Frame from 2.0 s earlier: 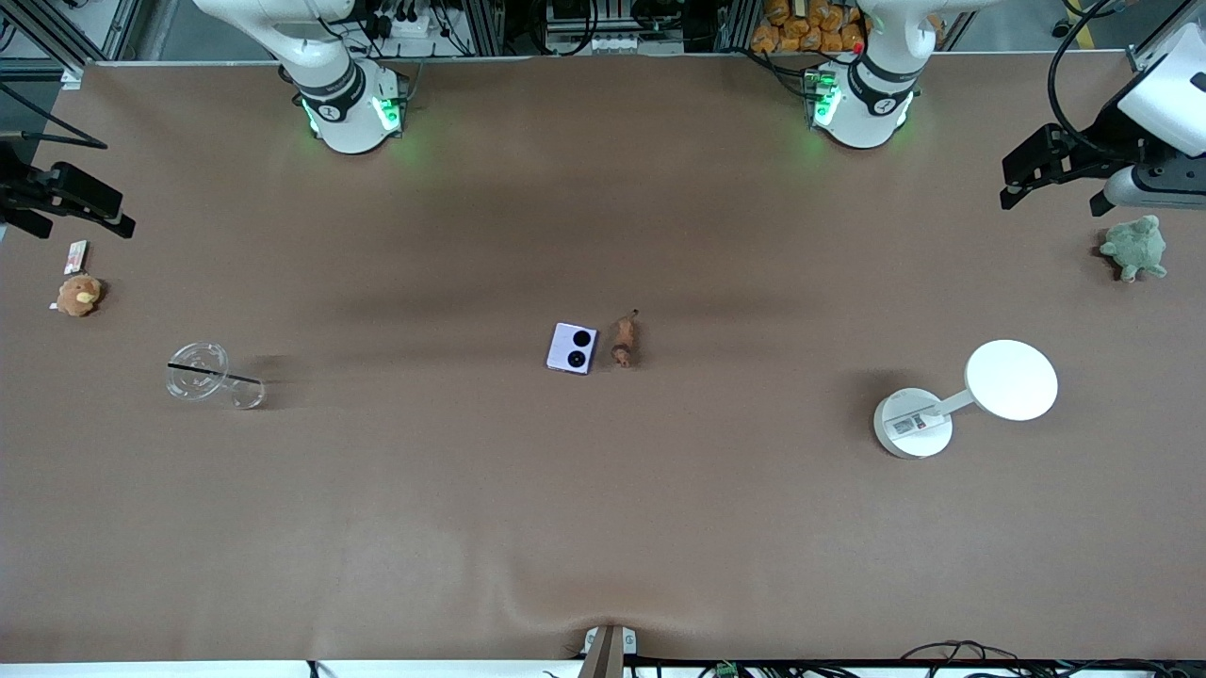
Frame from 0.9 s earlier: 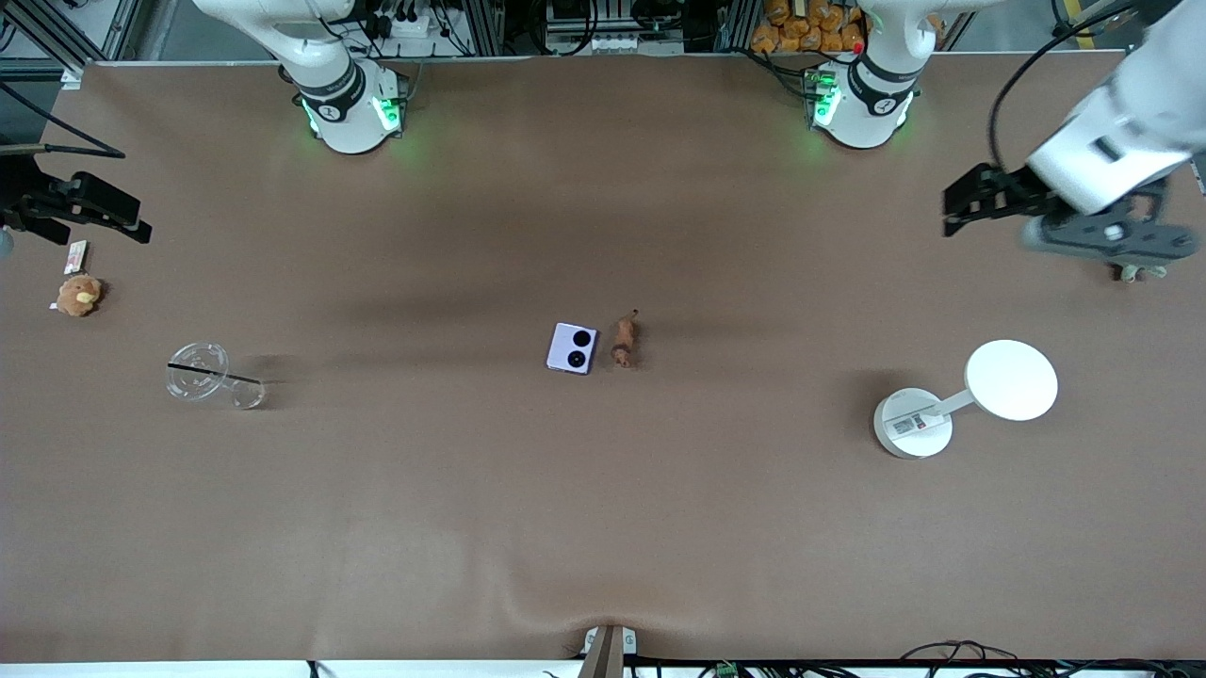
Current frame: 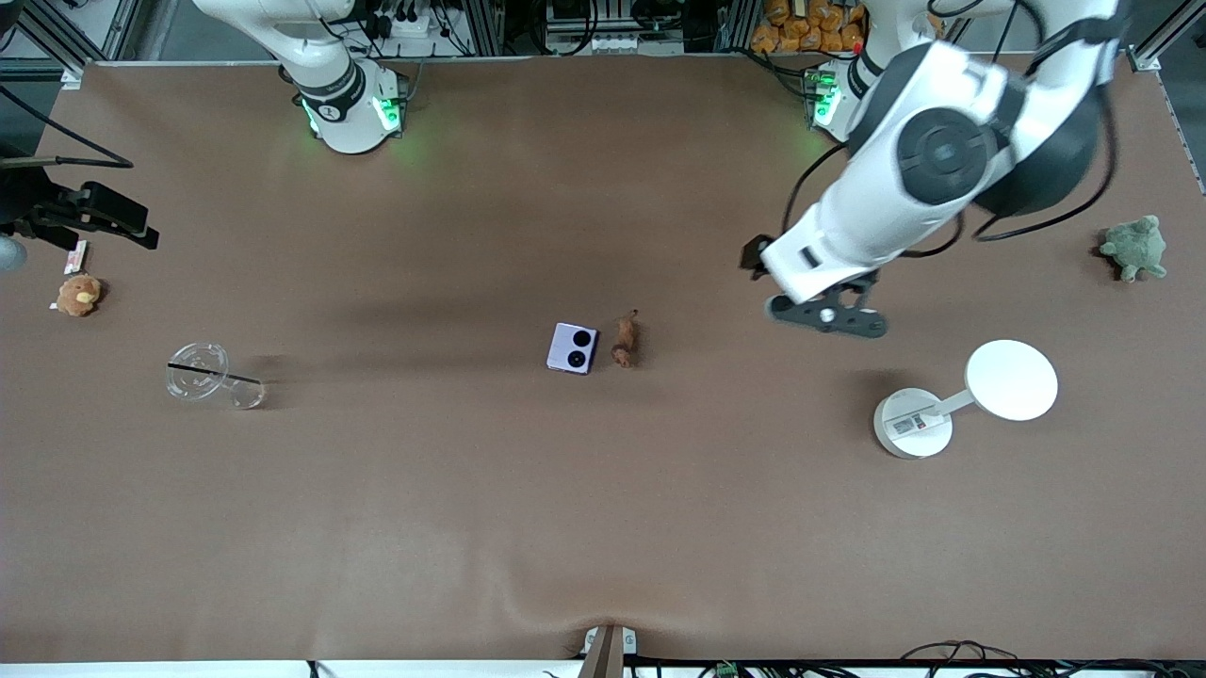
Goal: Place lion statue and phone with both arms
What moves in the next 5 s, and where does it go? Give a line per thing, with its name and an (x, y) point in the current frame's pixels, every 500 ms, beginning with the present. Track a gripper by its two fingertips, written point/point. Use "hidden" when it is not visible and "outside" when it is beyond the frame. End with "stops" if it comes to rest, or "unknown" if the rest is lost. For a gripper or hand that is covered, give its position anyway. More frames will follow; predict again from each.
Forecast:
robot's left gripper: (758, 275)/(822, 287) (667, 299)/(726, 304) (614, 331)/(667, 332) (598, 344)/(644, 346) (606, 347)/(640, 349) (618, 357)/(637, 358) (672, 388)/(693, 389) (767, 409)/(790, 410) (829, 417)/(851, 419) (840, 424)/(861, 427) (840, 428)/(861, 432)
robot's right gripper: (80, 244)/(154, 242) (84, 245)/(157, 243) (97, 255)/(168, 253) (133, 253)/(203, 254) (204, 249)/(272, 257) (273, 255)/(340, 267) (374, 284)/(439, 286) (456, 325)/(514, 320) (499, 351)/(552, 345) (535, 355)/(585, 356) (538, 351)/(586, 356)

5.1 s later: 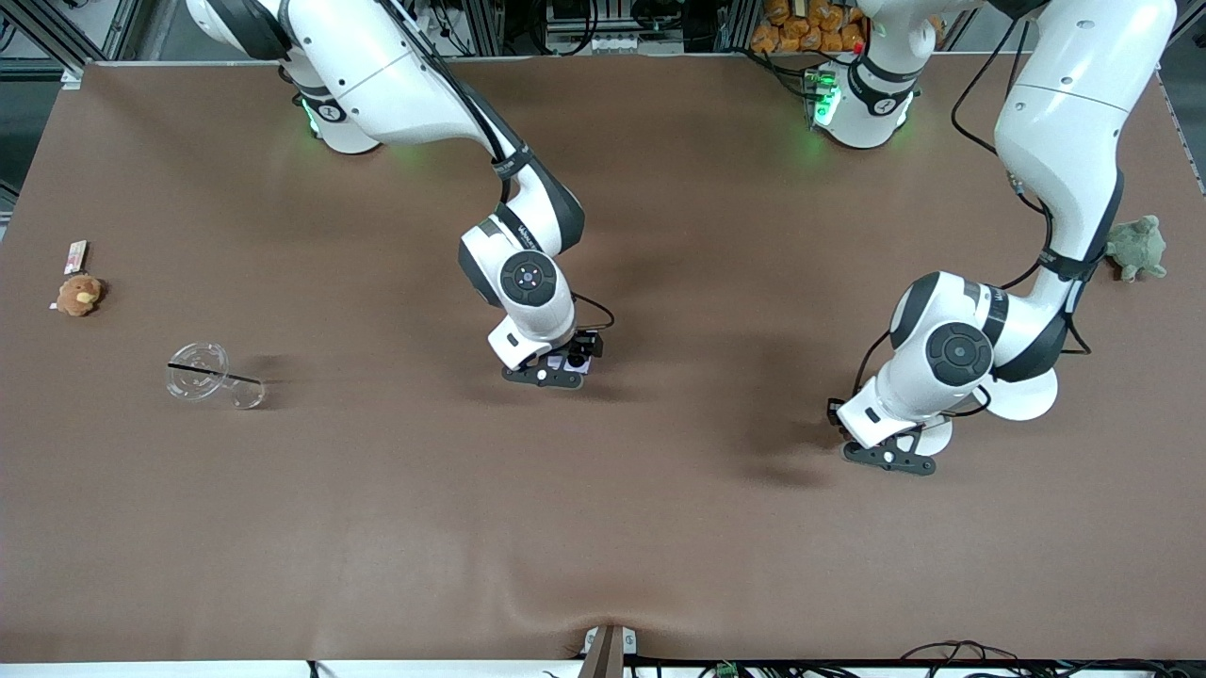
lavender flip phone: (571, 348) (570, 350) (568, 352) (567, 354) (466, 382) (376, 372) (338, 355) (308, 343) stops
robot's left gripper: (843, 429)/(864, 432) (849, 431)/(875, 436) (841, 431)/(898, 441) (890, 416)/(962, 426) (932, 336)/(1017, 340) (1001, 235)/(1090, 235) (1060, 194)/(1146, 188) stops
robot's right gripper: (538, 351)/(586, 356) (545, 352)/(592, 359) (548, 349)/(594, 356) (547, 355)/(586, 363) (436, 381)/(479, 388) (353, 372)/(395, 374) (312, 351)/(354, 351) (284, 341)/(326, 340) (278, 340)/(325, 338) (284, 340)/(332, 338) (323, 343)/(374, 344)

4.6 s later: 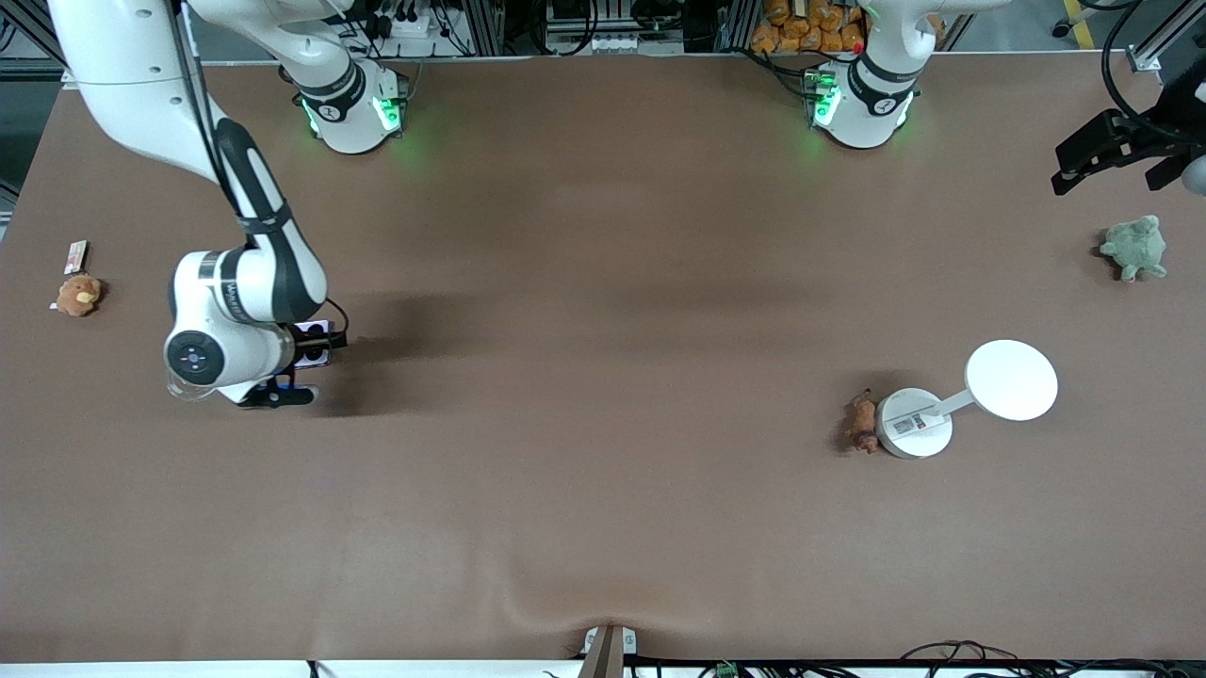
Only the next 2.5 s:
robot's left gripper: (1059, 190)/(1145, 184) (1059, 192)/(1146, 186) (1056, 193)/(1142, 188) (1053, 198)/(1139, 193) (1044, 207)/(1129, 203) (1041, 207)/(1127, 203)
robot's right gripper: (288, 340)/(337, 338) (323, 343)/(375, 344) (251, 334)/(312, 338) (132, 304)/(200, 304) (48, 230)/(128, 232) (28, 204)/(112, 206)

